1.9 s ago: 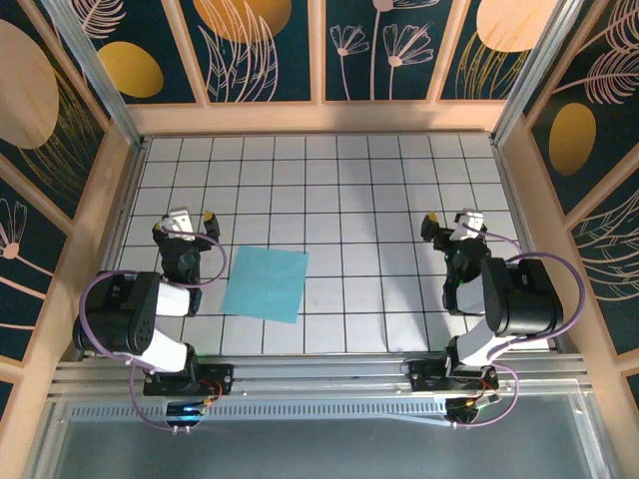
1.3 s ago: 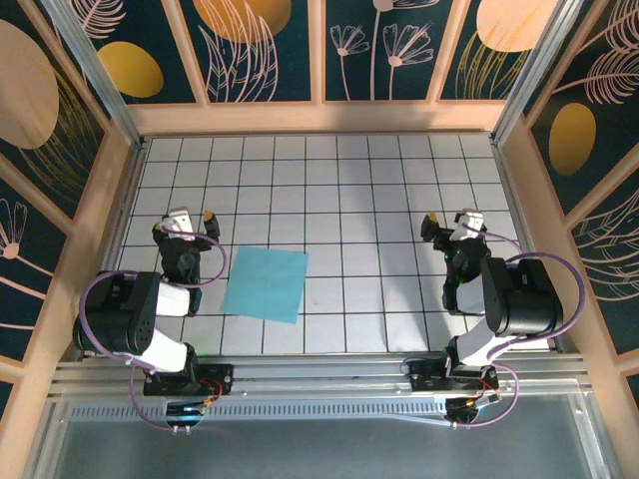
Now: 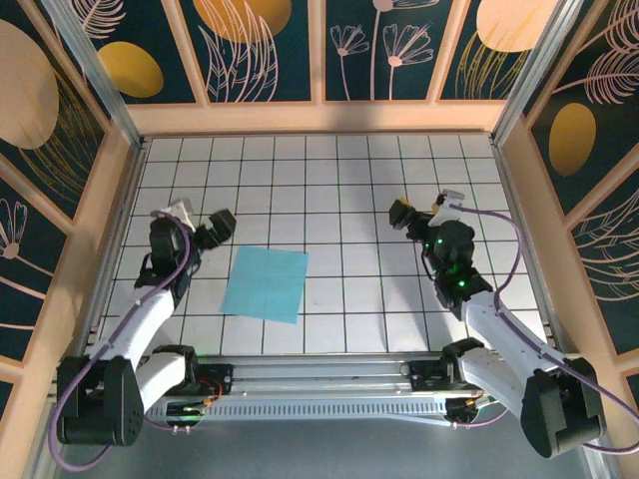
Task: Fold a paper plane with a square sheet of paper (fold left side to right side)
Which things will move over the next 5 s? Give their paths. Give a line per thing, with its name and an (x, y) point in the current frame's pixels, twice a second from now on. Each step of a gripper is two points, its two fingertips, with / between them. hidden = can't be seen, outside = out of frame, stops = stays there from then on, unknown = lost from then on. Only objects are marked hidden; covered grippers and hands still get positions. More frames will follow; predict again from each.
blue square paper: (265, 283) (265, 283) (268, 283) (295, 280) (317, 277) (321, 276) (321, 276) (320, 277) (319, 278) (317, 280) (324, 272)
robot's left gripper: (203, 226)/(229, 213) (251, 266)/(274, 254) (272, 277)/(297, 267) (297, 274)/(319, 259) (324, 270)/(344, 253) (321, 248)/(344, 234) (292, 263)/(307, 254) (305, 283)/(312, 279) stops
robot's right gripper: (400, 199)/(433, 205) (374, 227)/(405, 234) (378, 230)/(410, 238) (402, 225)/(431, 239) (402, 231)/(431, 244) (401, 228)/(431, 239) (360, 231)/(389, 235) (330, 246)/(360, 245) (323, 251)/(352, 248) (319, 261)/(347, 257) (319, 270)/(339, 266)

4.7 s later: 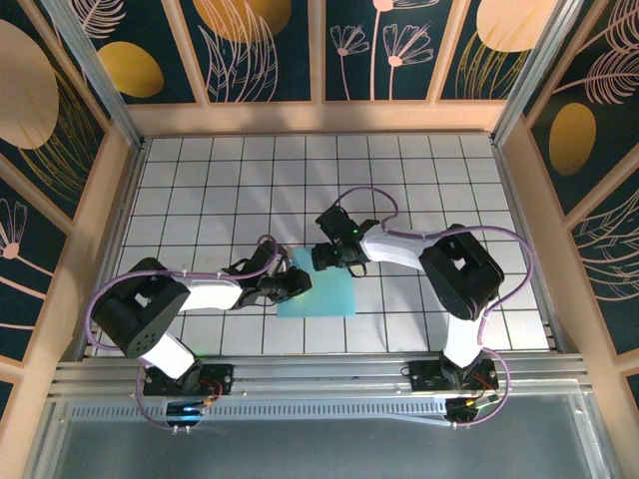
blue square paper: (316, 281) (329, 266) (341, 251) (348, 239) (337, 235) (326, 232) (321, 233) (325, 241) (317, 261) (315, 267) (313, 269)
robot's left gripper: (305, 287)/(310, 285) (307, 285)/(312, 282) (292, 264)/(307, 257) (257, 235)/(274, 230) (275, 222)/(284, 231) (286, 220)/(293, 234) (296, 221)/(297, 225) (299, 233)/(299, 233) (293, 263)/(294, 263) stops
robot's right gripper: (320, 262)/(346, 258) (318, 272)/(334, 269) (326, 262)/(335, 261) (348, 227)/(355, 227) (338, 228)/(340, 226) (322, 219)/(322, 216) (325, 212)/(326, 209) (350, 199)/(365, 198) (367, 233)/(375, 236) (343, 257)/(346, 259) (341, 261)/(343, 261)

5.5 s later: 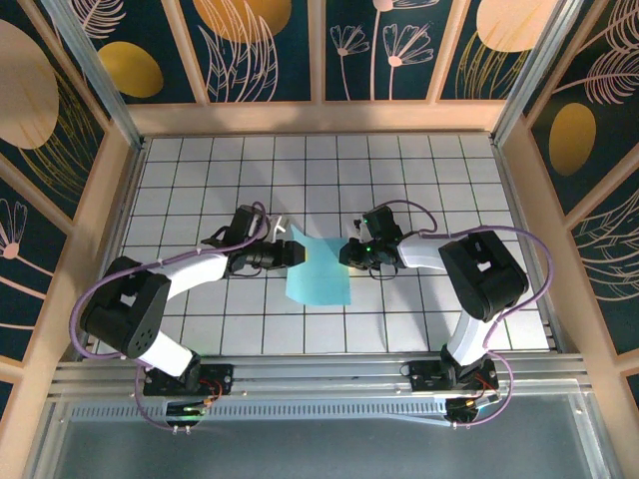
blue square paper: (316, 268) (326, 268) (326, 269) stops
robot's left gripper: (295, 259)/(306, 257) (313, 257)/(324, 255) (319, 260)/(321, 260) (319, 260)/(319, 260) (319, 259)/(320, 259) (319, 259)/(320, 259) (317, 258)/(321, 257) (300, 251)/(313, 248) (302, 265)/(315, 262) (310, 266)/(321, 264) (310, 267)/(321, 266)
robot's right gripper: (341, 260)/(343, 261) (340, 260)/(343, 261) (341, 261)/(343, 262) (345, 248)/(350, 250) (335, 257)/(344, 261) (330, 261)/(337, 265) (330, 264)/(330, 264) (337, 266)/(338, 267) (340, 267)/(340, 267) (341, 267)/(341, 268) (342, 264)/(349, 266)

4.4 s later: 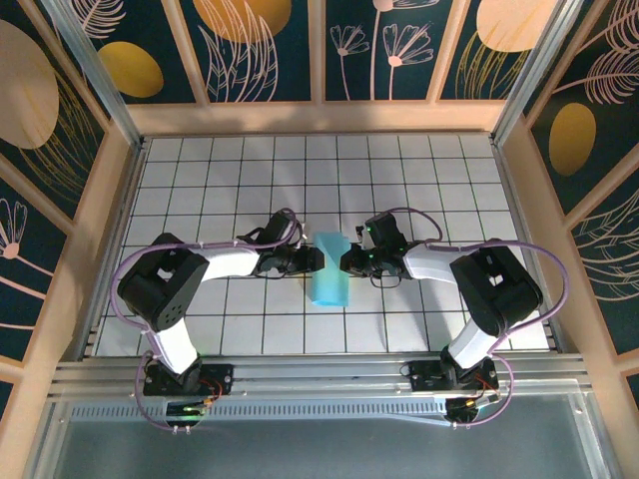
robot's left gripper: (310, 266)/(322, 264) (310, 267)/(321, 265) (311, 267)/(323, 266) (310, 267)/(324, 267) (310, 267)/(324, 267) (310, 267)/(325, 267) (310, 268)/(325, 268) (310, 268)/(325, 268) (310, 268)/(325, 268) (309, 265)/(328, 266) (323, 251)/(329, 251)
robot's right gripper: (340, 267)/(341, 267) (341, 267)/(346, 268) (363, 247)/(373, 250) (366, 253)/(376, 256) (362, 257)/(372, 260) (360, 258)/(370, 261) (360, 257)/(370, 260) (352, 260)/(354, 261) (340, 274)/(340, 274) stops

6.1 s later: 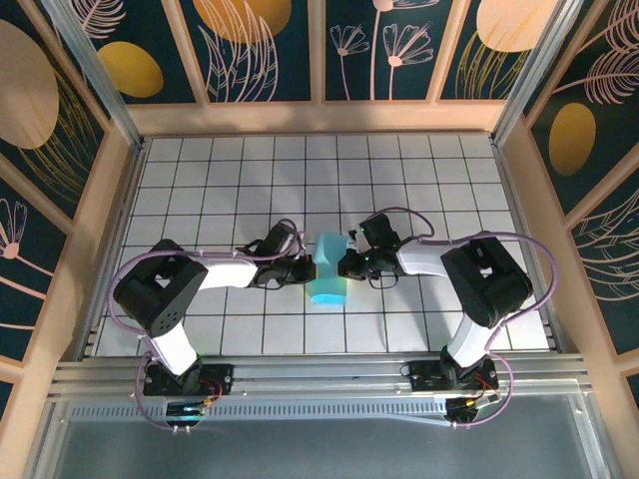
robot's left gripper: (313, 274)/(314, 274) (320, 261)/(320, 261) (325, 270)/(325, 270) (324, 273)/(324, 273) (324, 272)/(325, 272) (325, 272)/(325, 272) (322, 277)/(323, 277) (314, 294)/(314, 294) (323, 276)/(323, 276) (323, 290)/(324, 290) (322, 296)/(322, 296)
robot's right gripper: (340, 274)/(340, 274) (340, 274)/(340, 274) (340, 274)/(340, 274) (339, 273)/(339, 274) (336, 265)/(336, 265) (329, 260)/(329, 260) stops

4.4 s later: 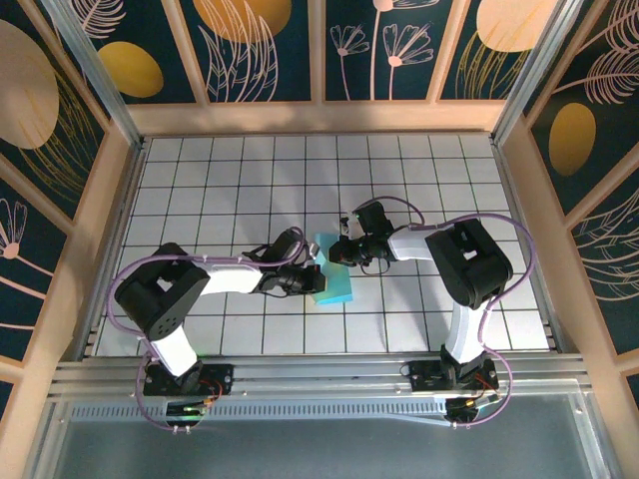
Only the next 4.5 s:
robot's left gripper: (324, 287)/(324, 287) (323, 292)/(324, 292) (315, 307)/(316, 307) (321, 267)/(321, 267) (321, 277)/(321, 277) (321, 277)/(321, 277) (321, 277)/(322, 277) (321, 276)/(322, 276) (324, 267)/(324, 267) (321, 268)/(321, 268)
robot's right gripper: (330, 260)/(330, 260) (330, 260)/(330, 260) (330, 260)/(330, 260) (330, 260)/(330, 260) (330, 260)/(330, 260) (333, 250)/(340, 252) (336, 288)/(337, 288) (332, 296)/(333, 296) stops

